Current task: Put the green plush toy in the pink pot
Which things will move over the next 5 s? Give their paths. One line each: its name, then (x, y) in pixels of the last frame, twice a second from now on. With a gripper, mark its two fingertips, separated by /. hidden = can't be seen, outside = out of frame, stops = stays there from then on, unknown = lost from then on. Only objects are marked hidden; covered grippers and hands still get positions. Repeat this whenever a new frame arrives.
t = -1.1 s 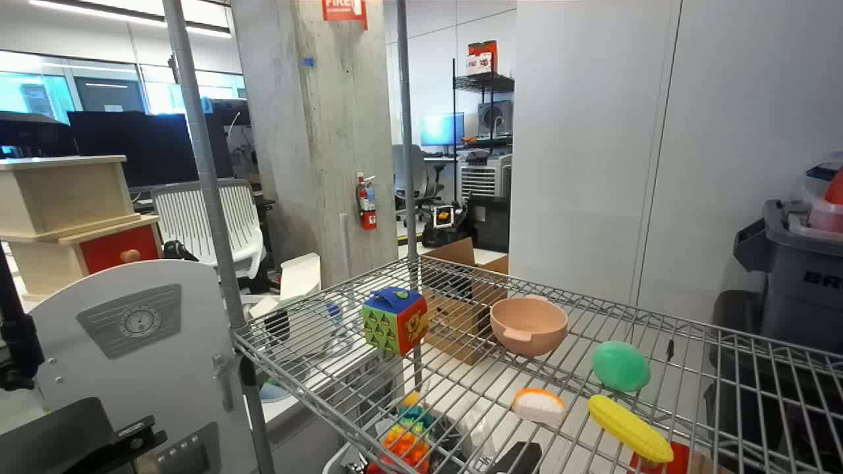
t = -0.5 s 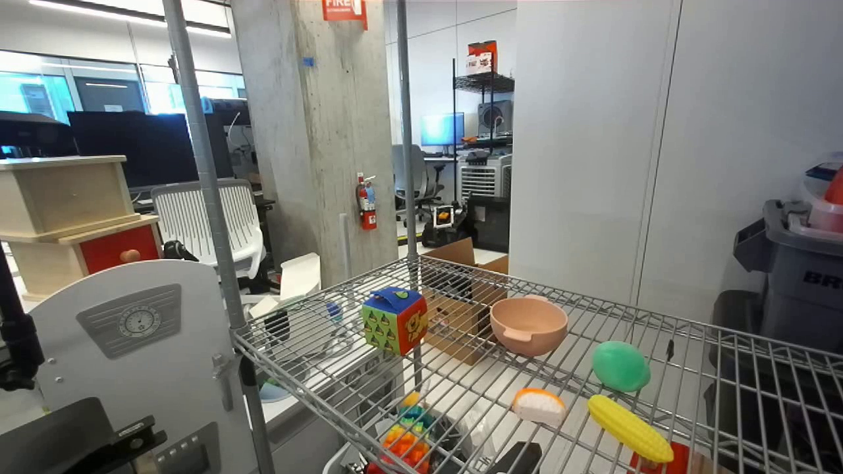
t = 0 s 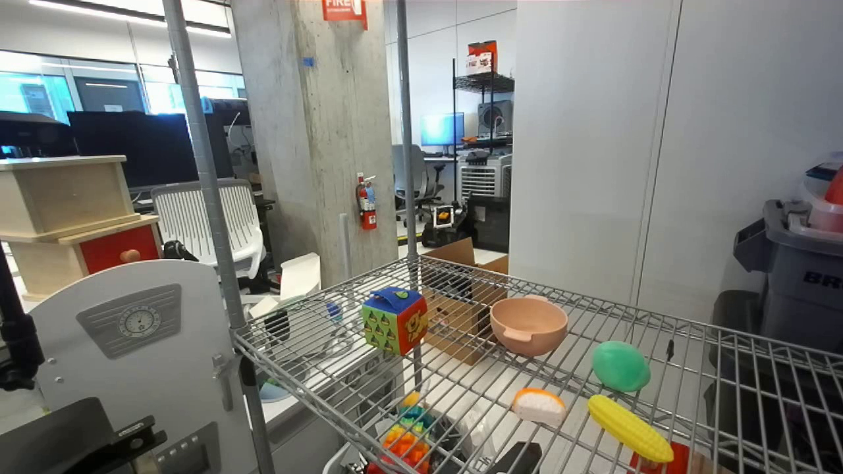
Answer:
gripper: outside outside (694, 86)/(495, 85) (826, 279)/(637, 238) (763, 372)/(626, 323) (674, 375)/(582, 341) (637, 345)/(563, 322) (664, 366)/(586, 344) (660, 374)/(583, 352) (652, 368)/(578, 348) (649, 362)/(593, 349)

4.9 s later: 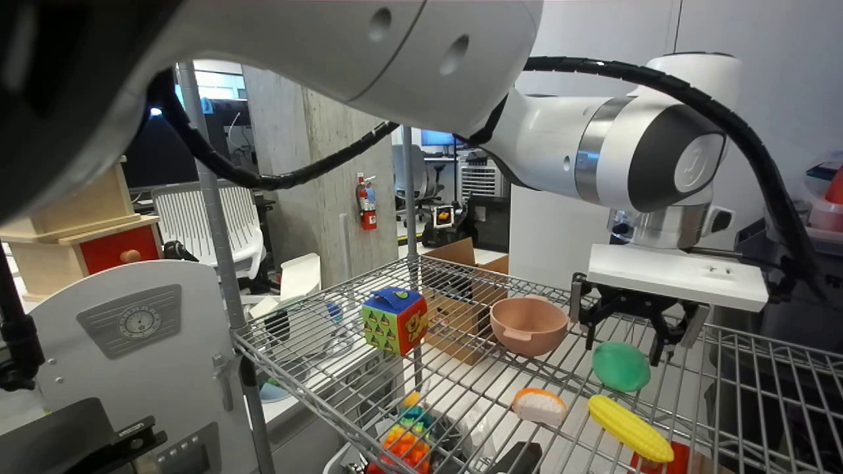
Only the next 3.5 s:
green plush toy: (620, 366) (624, 367) (635, 361) (616, 334) (593, 317) (563, 314) (534, 311) (518, 309)
gripper: (651, 362)/(590, 347) (636, 358)/(615, 354) (641, 352)/(632, 350) (641, 330)/(631, 329) (592, 285)/(584, 284) (558, 256)/(550, 256) (536, 281)/(525, 280) (544, 287)/(501, 280)

